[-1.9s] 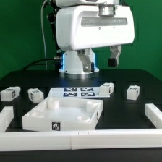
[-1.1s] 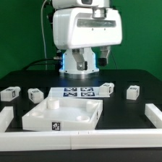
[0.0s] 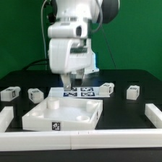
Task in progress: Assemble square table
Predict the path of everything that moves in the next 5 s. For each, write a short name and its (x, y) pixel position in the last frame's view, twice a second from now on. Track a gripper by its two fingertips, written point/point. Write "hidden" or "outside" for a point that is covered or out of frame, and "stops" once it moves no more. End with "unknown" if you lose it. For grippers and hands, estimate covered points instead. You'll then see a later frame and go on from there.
white square tabletop: (65, 113) (65, 113) (65, 114) (63, 116) (63, 116) (63, 116) (63, 116) (63, 116) (63, 116) (65, 114) (67, 114)
gripper: (69, 88)/(78, 84) (68, 92)/(77, 88) (67, 105)/(75, 99) (69, 104)/(73, 100) (71, 102)/(71, 102) (71, 102)/(72, 101) (72, 100)/(76, 95) (74, 102)/(78, 96) (67, 110)/(72, 103) (69, 108)/(70, 105) (69, 107)/(70, 106)

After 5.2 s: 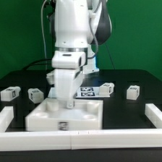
white square tabletop: (68, 114) (106, 114) (115, 117) (123, 120) stops
gripper: (71, 107)/(72, 106) (96, 108)/(95, 107) (107, 110)/(107, 109) (112, 111)/(112, 110) (113, 114)/(111, 108) (113, 115)/(111, 106) (109, 101)/(110, 95) (110, 85)/(122, 82) (117, 85)/(138, 84) (118, 86)/(141, 87) (113, 87)/(135, 88)

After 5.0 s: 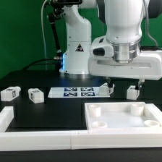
white table leg: (133, 92) (133, 92) (133, 92) (133, 92) (133, 92) (133, 92) (132, 82) (130, 65) (128, 61) (129, 67) (135, 71)
gripper: (113, 87)/(135, 88) (120, 84)/(141, 88) (121, 85)/(141, 89) (123, 92)/(143, 93) (126, 91)/(142, 93) (130, 92)/(138, 92) (128, 83)/(137, 83) (127, 67)/(137, 67) (120, 66)/(132, 64) (122, 62)/(135, 61) (147, 57)/(161, 54)

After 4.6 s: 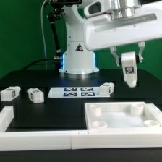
white table leg: (130, 69) (137, 72) (144, 75) (150, 79) (149, 91) (151, 101) (153, 105) (153, 107) (153, 108) stops
gripper: (124, 64)/(136, 62) (144, 59)/(157, 57) (135, 67)/(149, 65) (140, 69)/(154, 67) (140, 86)/(154, 85) (143, 93)/(157, 93) (149, 98)/outside (147, 101)/(160, 100) (140, 103)/outside (138, 103)/outside (138, 91)/outside

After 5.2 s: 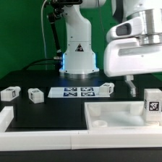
gripper: (140, 95)/outside (146, 93)/outside (139, 101)/outside (147, 101)/(161, 100) (147, 100)/(160, 102) (148, 101)/(155, 104) (147, 95)/outside (141, 99)/outside (147, 99)/outside (148, 99)/outside (146, 99)/(153, 102)

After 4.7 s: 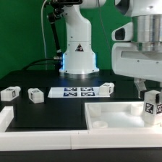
gripper: (147, 99)/(158, 102) (145, 99)/(154, 102) (139, 98)/outside (136, 101)/outside (144, 100)/(159, 100) (148, 99)/(161, 102) (153, 99)/(157, 104) (148, 97)/outside (141, 101)/outside (143, 104)/outside (148, 105)/outside

